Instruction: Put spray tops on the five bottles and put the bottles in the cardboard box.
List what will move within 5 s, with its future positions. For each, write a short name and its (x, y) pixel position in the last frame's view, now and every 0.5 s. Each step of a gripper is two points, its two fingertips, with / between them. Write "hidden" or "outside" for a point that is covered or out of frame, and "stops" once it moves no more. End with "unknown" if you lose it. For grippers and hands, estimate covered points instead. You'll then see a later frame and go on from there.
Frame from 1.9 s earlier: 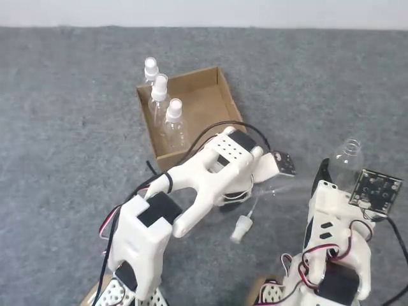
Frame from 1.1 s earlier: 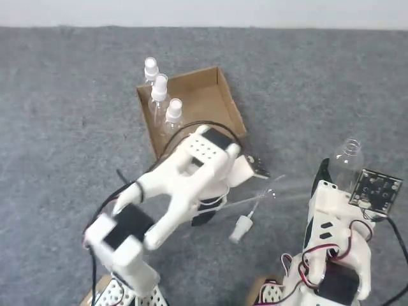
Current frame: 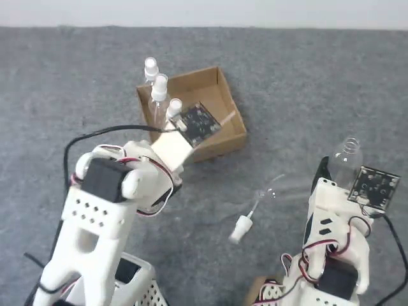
white spray top with tube: (181, 161) (113, 120) (84, 124) (71, 148) (59, 168) (56, 173) (60, 172) (66, 167) (72, 156) stops
left gripper: (163, 173)/(177, 187) (106, 137)/(125, 138) (82, 136)/(102, 133) (73, 159)/(89, 151) (66, 176)/(78, 165) (63, 179)/(72, 167) (60, 178)/(70, 164) (57, 179)/(71, 161) (59, 178)/(77, 158) (67, 169)/(95, 149) (59, 161)/(89, 144)

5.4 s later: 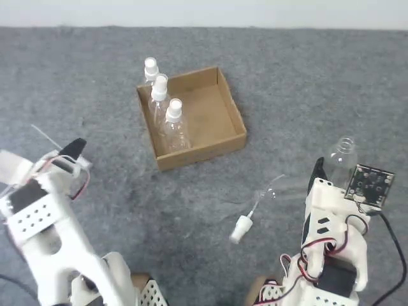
white spray top with tube: (72, 156) (72, 156) (72, 157) (73, 157) (71, 159) (69, 162) (66, 172) (66, 179) stops
left gripper: (53, 154)/(84, 139) (44, 146)/(72, 134) (35, 137)/(61, 130) (27, 129)/(50, 125) (23, 140)/(47, 137) (19, 152)/(43, 149) (6, 175)/(31, 171) (0, 199)/(8, 193) (0, 205)/(3, 198) outside outside

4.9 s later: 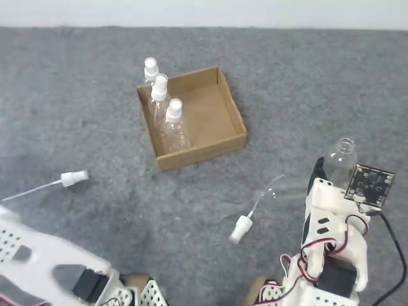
white spray top with tube: (66, 180) (66, 180) (66, 180) (66, 180) (66, 180) (66, 180) (68, 178) (62, 173) (53, 166) (51, 166) (66, 159)
left gripper: outside (18, 161)/(36, 170) (54, 160)/(68, 173) (70, 165)/(83, 183) (72, 168)/(84, 186) (74, 169)/(84, 187) (76, 170)/(86, 184) (65, 167)/(76, 178) (51, 163)/(64, 171) (49, 165)/(63, 171) (61, 158)/(76, 160)

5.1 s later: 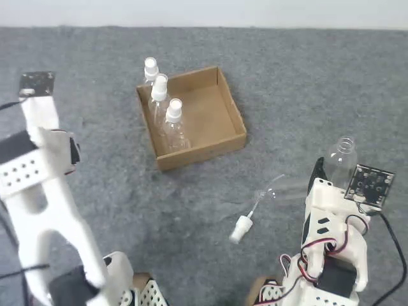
white spray top with tube: (69, 158) (85, 157) (101, 149) (119, 129) (122, 118) (114, 128) (128, 131) (135, 132) (143, 134) (146, 136) (143, 140)
clear plastic bottle: (340, 166) (338, 166) (316, 164) (288, 164) (254, 166) (228, 177) (217, 183) (214, 185) (211, 187) (210, 189) (210, 190)
left gripper: (63, 156)/(78, 157) (79, 146)/(96, 145) (90, 130)/(108, 125) (105, 115)/(125, 107) (104, 107)/(131, 97) (92, 122)/(120, 109) (109, 124)/(136, 113) (117, 125)/(144, 115) (125, 126)/(152, 117) (128, 127)/(156, 119) (126, 130)/(153, 123)
right gripper: (322, 157)/(358, 168) (320, 156)/(355, 168) (297, 154)/(332, 163) (268, 156)/(303, 157) (234, 163)/(267, 151) (208, 181)/(235, 159) (196, 190)/(222, 164) (194, 193)/(218, 166) (191, 195)/(214, 168) (189, 198)/(212, 170) (190, 199)/(212, 172)

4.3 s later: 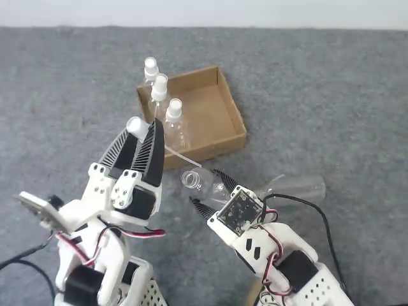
white spray top with tube: (147, 135) (144, 138) (142, 142) (138, 146) (135, 149) (143, 145) (161, 149) (185, 160) (194, 168) stops
clear plastic bottle: (210, 188) (210, 189) (210, 191) (209, 190) (209, 189) (209, 189) (210, 188) (215, 184) (221, 180) stops
left gripper: (129, 126)/(157, 118) (127, 129)/(154, 122) (124, 132)/(152, 126) (120, 135)/(149, 129) (116, 138)/(145, 132) (127, 134)/(154, 129) (146, 137)/(172, 134) (175, 146)/(201, 149) (178, 154)/(203, 161) (146, 140)/(172, 142) (147, 136)/(173, 137)
right gripper: (189, 197)/(212, 169) (190, 198)/(212, 171) (190, 200)/(212, 173) (189, 198)/(212, 171) (188, 197)/(211, 170) (188, 197)/(211, 170) (190, 196)/(213, 169) (195, 193)/(218, 166) (201, 187)/(225, 163) stops

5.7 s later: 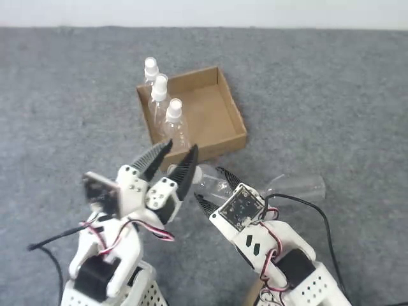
white spray top with tube: (191, 174) (191, 175) (194, 173) (187, 180) (193, 175) (194, 175) (184, 184) (188, 181) (193, 176) (196, 176) (197, 176)
clear plastic bottle: (215, 184) (215, 184) (218, 182) (212, 190) (217, 185) (217, 185) (210, 194) (213, 191) (217, 186) stops
left gripper: (171, 140)/(196, 145) (134, 131)/(160, 131) (157, 131)/(182, 133) (173, 136)/(198, 140) (150, 131)/(175, 134) (154, 130)/(178, 132) (168, 133)/(193, 137) (148, 131)/(174, 133) (131, 135)/(157, 135) (152, 143)/(177, 146) (159, 146)/(183, 150)
right gripper: (194, 193)/(217, 166) (194, 192)/(217, 166) (196, 191)/(221, 166) (193, 200)/(215, 173) (198, 194)/(221, 169) (198, 194)/(221, 168) (191, 203)/(212, 177) (193, 200)/(216, 174) (197, 195)/(221, 170) stops

